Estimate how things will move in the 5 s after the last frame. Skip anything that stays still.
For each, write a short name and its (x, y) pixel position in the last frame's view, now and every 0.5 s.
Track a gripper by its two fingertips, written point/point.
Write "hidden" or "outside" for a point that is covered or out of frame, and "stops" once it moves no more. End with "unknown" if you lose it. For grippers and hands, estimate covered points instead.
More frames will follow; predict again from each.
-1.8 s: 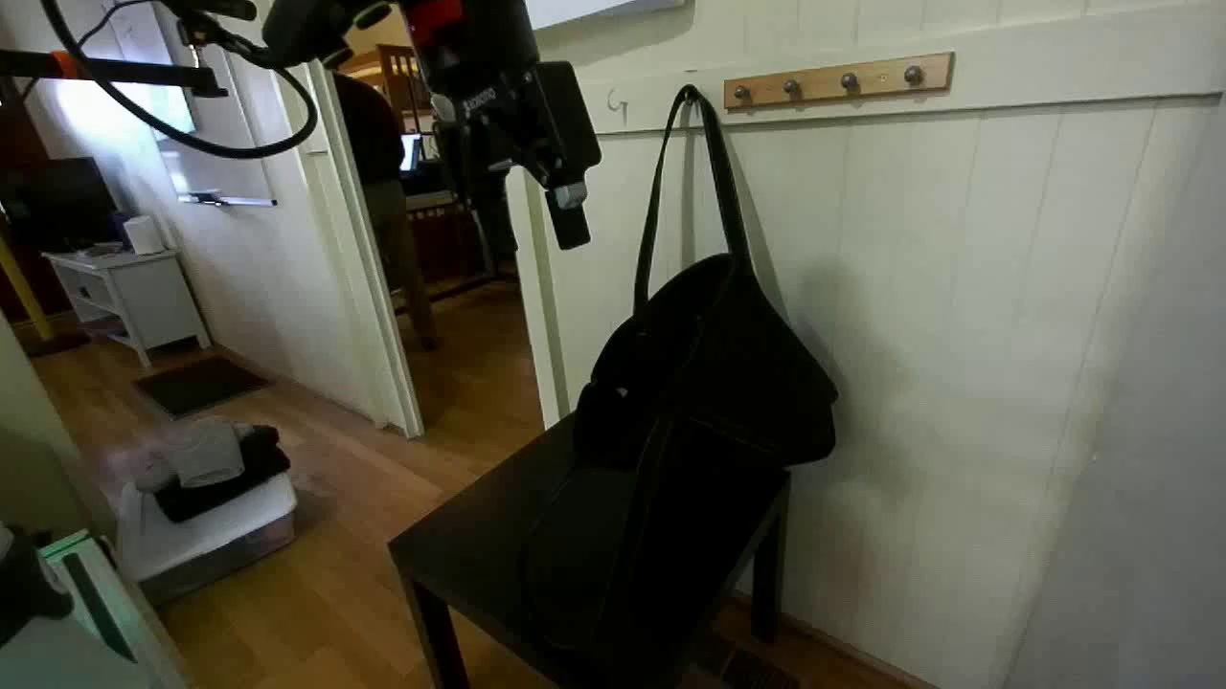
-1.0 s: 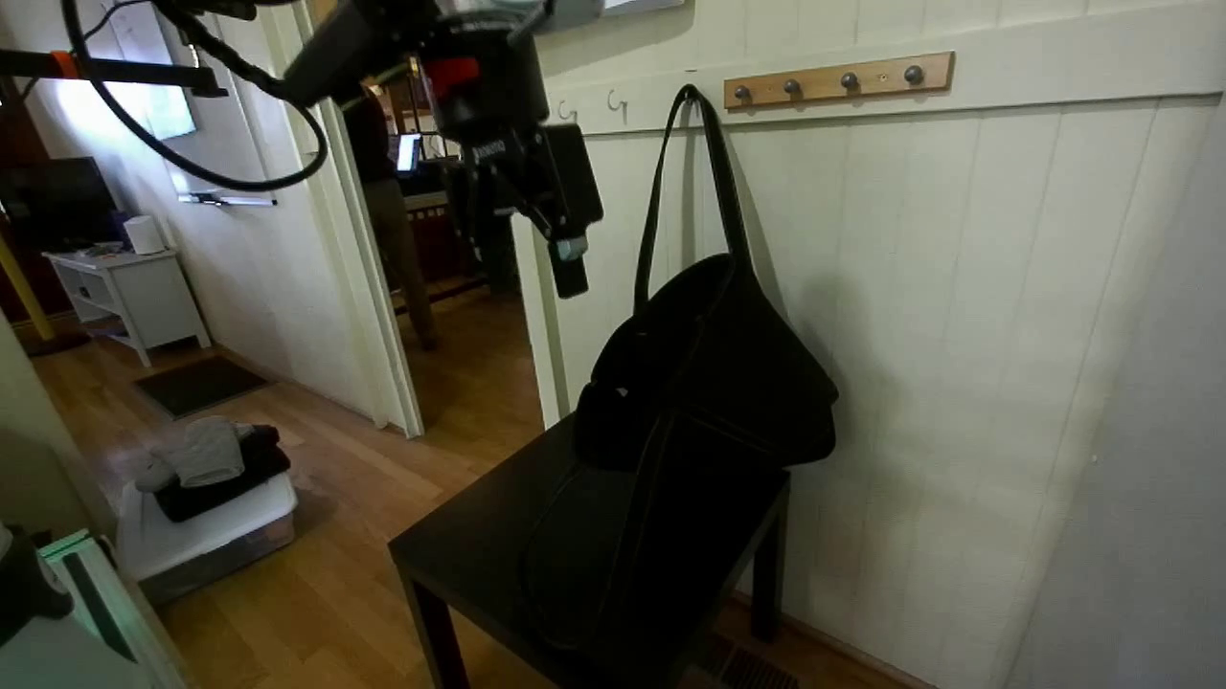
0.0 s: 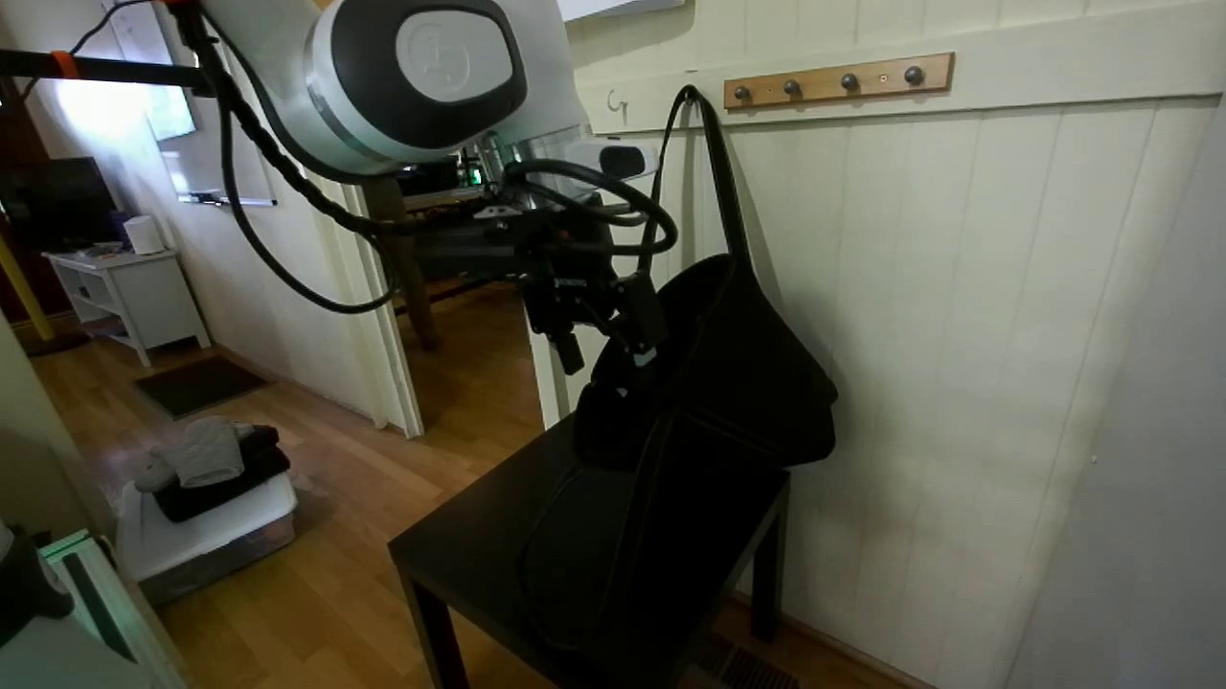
gripper: (642, 382)/(577, 370) (629, 443)/(564, 425) (648, 486)/(586, 472) (666, 494)/(608, 484) (662, 499)/(626, 494) (646, 499)/(638, 497) (633, 485)/(626, 484) (636, 430)/(628, 428) (629, 434)/(622, 432) (636, 486)/(611, 477) (609, 501)/(549, 477)

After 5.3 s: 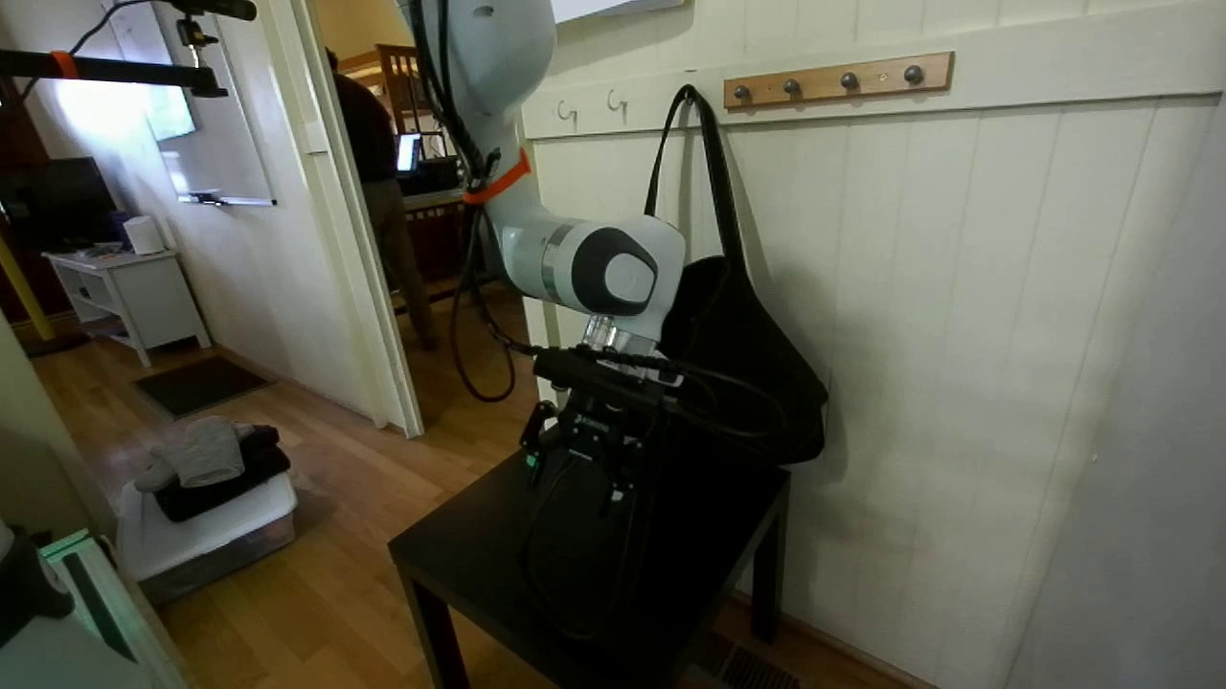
gripper: (602, 514)/(537, 488) (596, 519)/(532, 492) (582, 548)/(523, 521) (591, 566)/(537, 541) (585, 578)/(537, 546) (574, 586)/(531, 551) (563, 609)/(529, 571) (595, 622)/(566, 581) (594, 623)/(568, 580) (579, 627)/(558, 582) (570, 638)/(551, 590)

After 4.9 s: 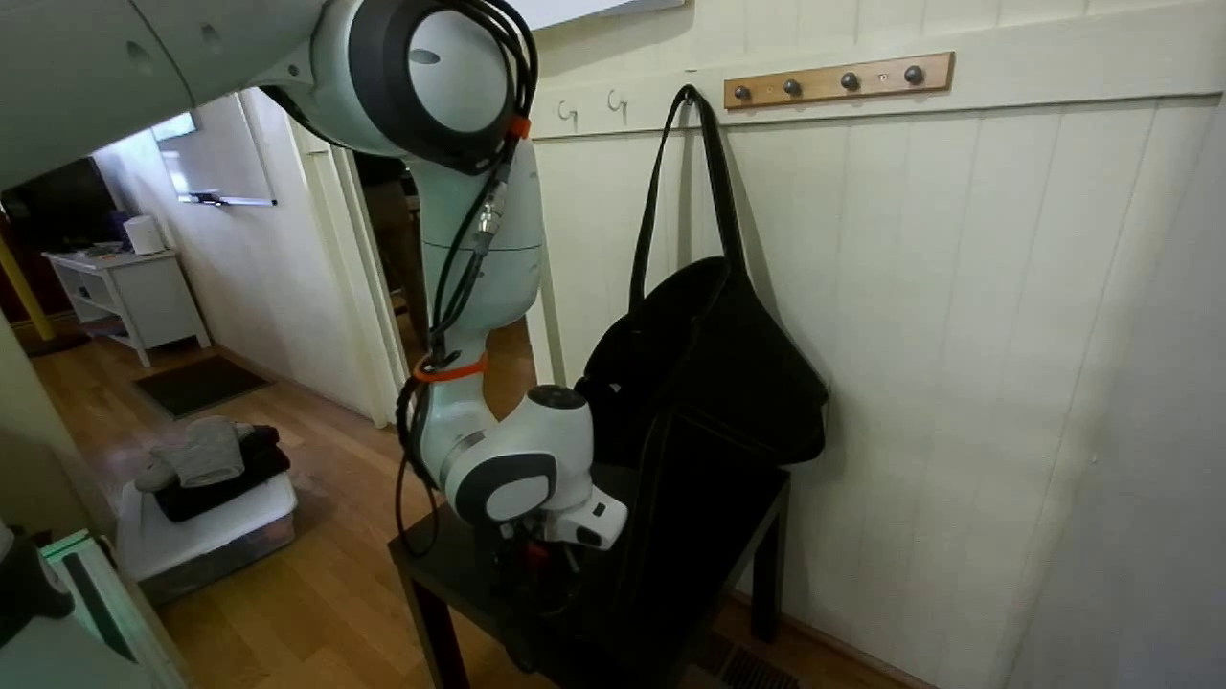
gripper: (567, 636)/(548, 588) (586, 635)/(565, 588) (579, 640)/(559, 593) (580, 652)/(561, 605) (587, 642)/(579, 623) (593, 631)/(590, 626) (608, 564)/(604, 561) (602, 505)/(597, 504) (618, 440)/(612, 441) (637, 378)/(631, 381) (640, 328)/(635, 332)

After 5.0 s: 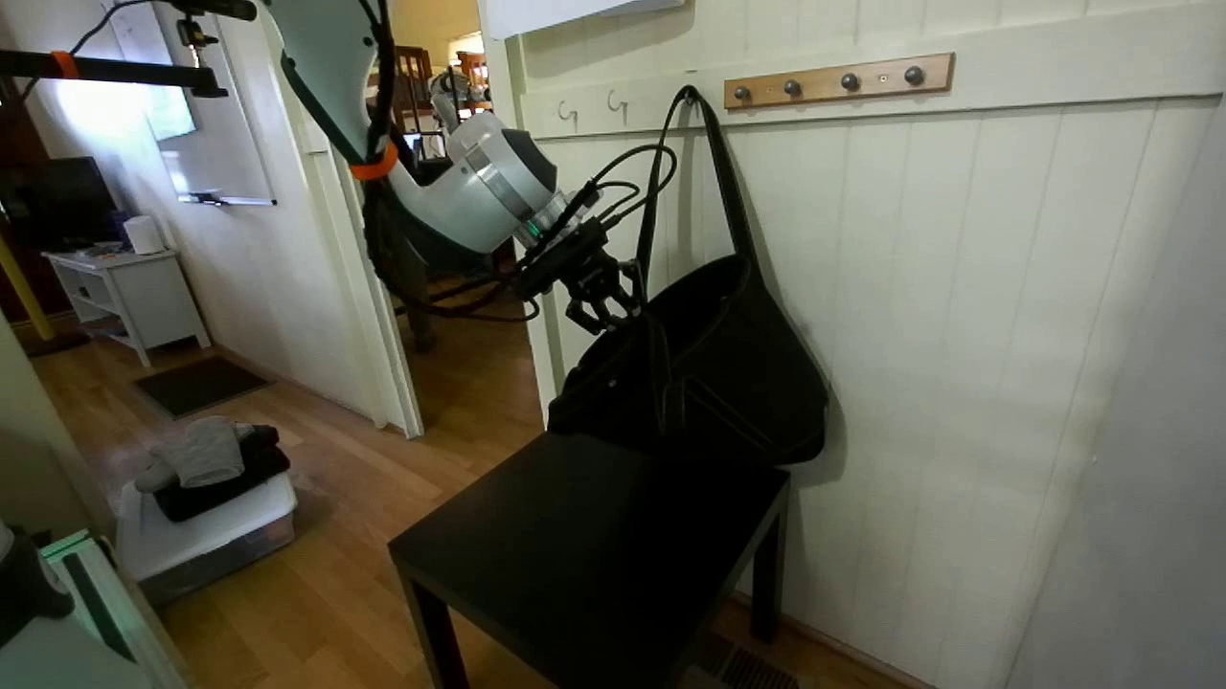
black tote bag: (699, 356) (700, 351) (702, 345) (703, 340) (702, 338) (689, 338) (682, 336) (686, 331) (690, 322) stops
gripper: (640, 328)/(635, 332) (649, 277)/(644, 282) (657, 223)/(653, 228) (661, 202)/(657, 208) (660, 195)/(656, 200) (659, 154)/(656, 160) (664, 130)/(661, 136) (663, 111)/(660, 117) (666, 88)/(664, 95) (673, 74)/(671, 80) (675, 74)/(673, 81)

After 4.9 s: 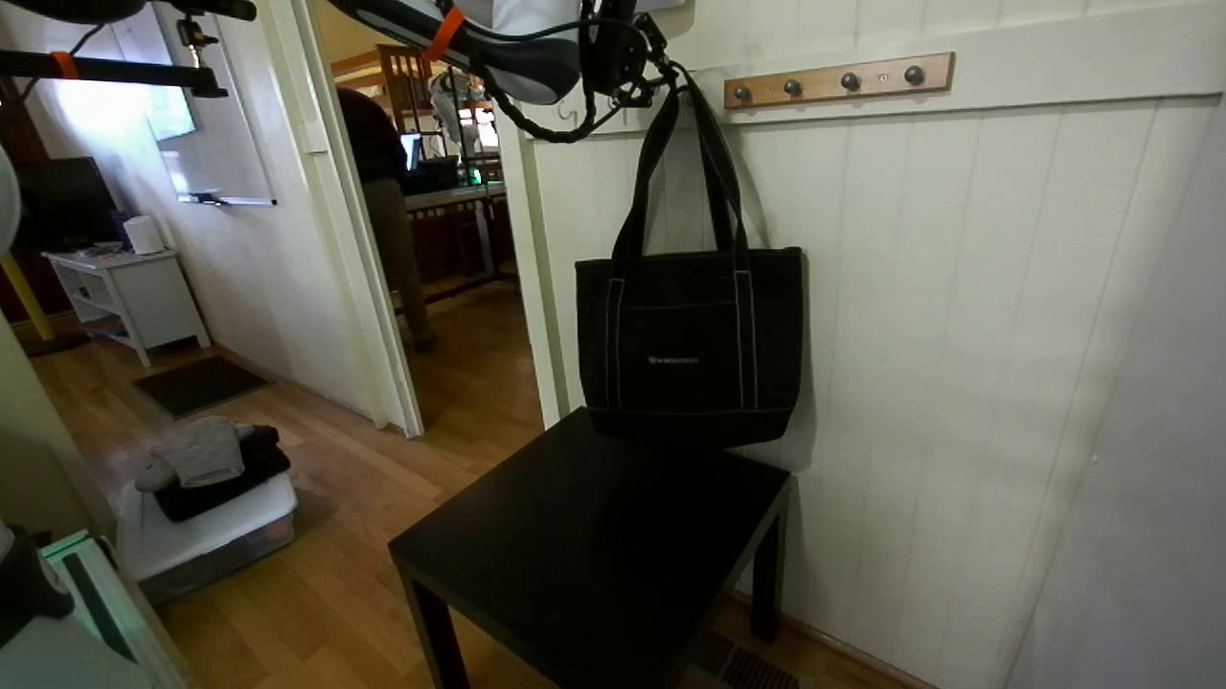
gripper: (675, 75)/(673, 81) (677, 79)/(675, 86) (678, 87)/(677, 93) (680, 89)/(679, 95) (680, 92)/(679, 98) (679, 101)/(679, 107) (680, 121)/(679, 127) (668, 139)/(668, 144) (659, 125)/(659, 131) (659, 96)/(659, 102) (660, 90)/(660, 96)

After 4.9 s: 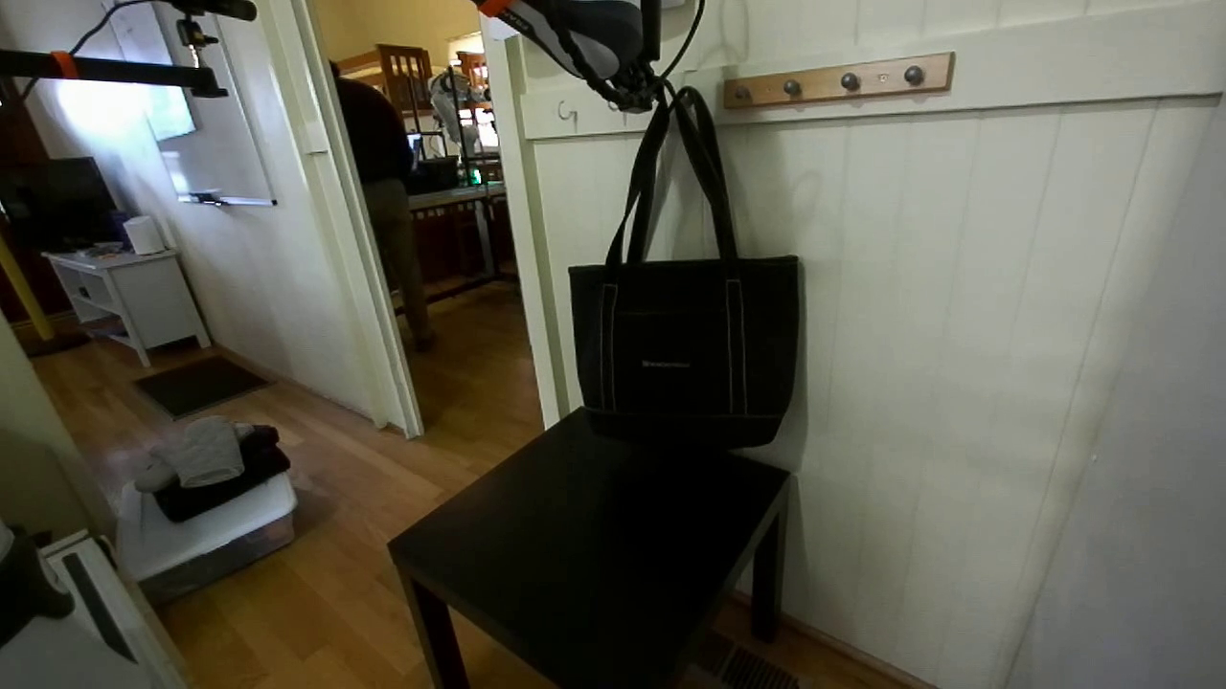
black tote bag: (684, 322) (689, 318) (709, 316) (703, 314) (697, 313) (692, 312) (691, 313) (690, 314) (686, 308) (684, 292) (687, 293)
gripper: (658, 91)/(658, 96) (673, 73)/(673, 79) (683, 59)/(683, 66) (684, 68)/(683, 74) (676, 52)/(676, 58) (668, 67)/(668, 73) (677, 60)/(678, 66) (670, 77)/(670, 83) (678, 68)/(679, 74) (698, 46)/(698, 52) (704, 48)/(704, 54)

